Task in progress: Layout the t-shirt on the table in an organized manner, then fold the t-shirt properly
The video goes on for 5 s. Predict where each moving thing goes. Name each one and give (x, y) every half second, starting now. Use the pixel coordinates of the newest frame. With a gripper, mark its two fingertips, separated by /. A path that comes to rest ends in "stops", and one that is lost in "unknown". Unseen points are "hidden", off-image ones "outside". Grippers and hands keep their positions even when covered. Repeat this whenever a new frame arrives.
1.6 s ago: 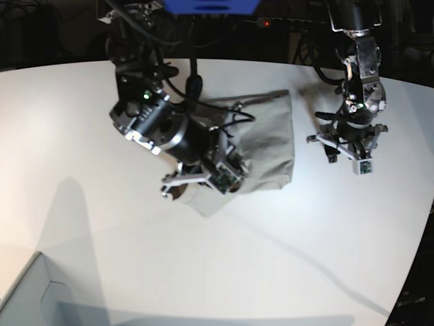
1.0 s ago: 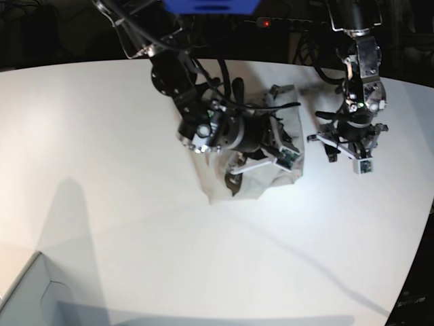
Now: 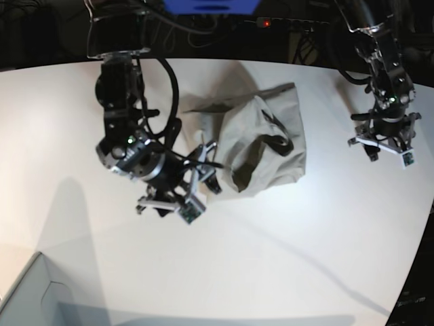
robot's left gripper: (391, 150)/(373, 157) (398, 143)/(381, 151) (397, 139)/(380, 147) (363, 159)/(346, 168) (311, 162)/(294, 171) (303, 189)/(302, 189) (313, 185)/(313, 185) (333, 180)/(310, 189) (305, 117)/(283, 128) (279, 107)/(263, 114) (291, 123)/(290, 123)
robot's right gripper: (217, 192)/(197, 209) (274, 131)/(261, 153) (316, 157)/(303, 183) (224, 184)/(204, 202) (219, 176)/(199, 193) (213, 169)/(194, 187) (213, 170)/(193, 187) (213, 171)/(193, 189) (213, 171)/(194, 189) (213, 166)/(194, 184) (213, 167)/(194, 184)

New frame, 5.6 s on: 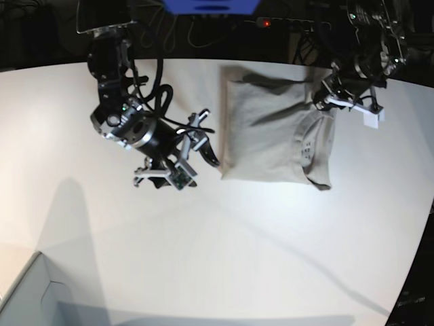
grey t-shirt: (278, 132) (284, 131) (290, 130) (285, 132) (266, 139) (246, 146) (235, 160) (235, 168) stops
robot's left gripper: (323, 106)/(322, 107) (347, 120)/(345, 121) (381, 136)/(367, 148) (357, 155)/(336, 166) (335, 157)/(325, 160) (275, 190)/(274, 189) (227, 209)/(226, 208) (237, 213)/(235, 212) (243, 244)/(219, 228) (357, 241)/(331, 244) (406, 163)/(385, 172)
robot's right gripper: (215, 165)/(195, 182) (214, 160)/(195, 177) (214, 161)/(195, 178) (214, 161)/(195, 178) (214, 161)/(195, 178) (179, 163)/(158, 176) (139, 160)/(117, 171) (140, 154)/(118, 165) (147, 149)/(126, 159) (214, 167)/(213, 168) (238, 131)/(238, 132)

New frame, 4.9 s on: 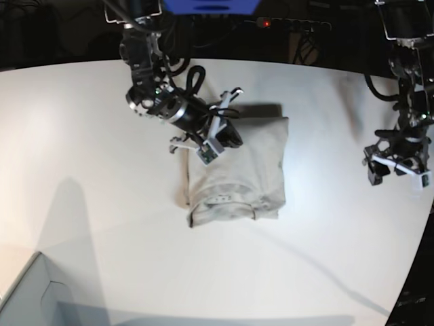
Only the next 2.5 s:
robot's left gripper: (397, 175)/(375, 182) (414, 141)/(393, 151) (394, 93)/(386, 95) (364, 40)/(364, 40) (323, 23)/(323, 23) (296, 24)/(296, 24)
robot's right gripper: (237, 143)/(237, 143) (235, 118)/(235, 119) (198, 70)/(197, 70) (166, 18)/(165, 19) (137, 19)/(136, 19) (105, 18)/(104, 18)

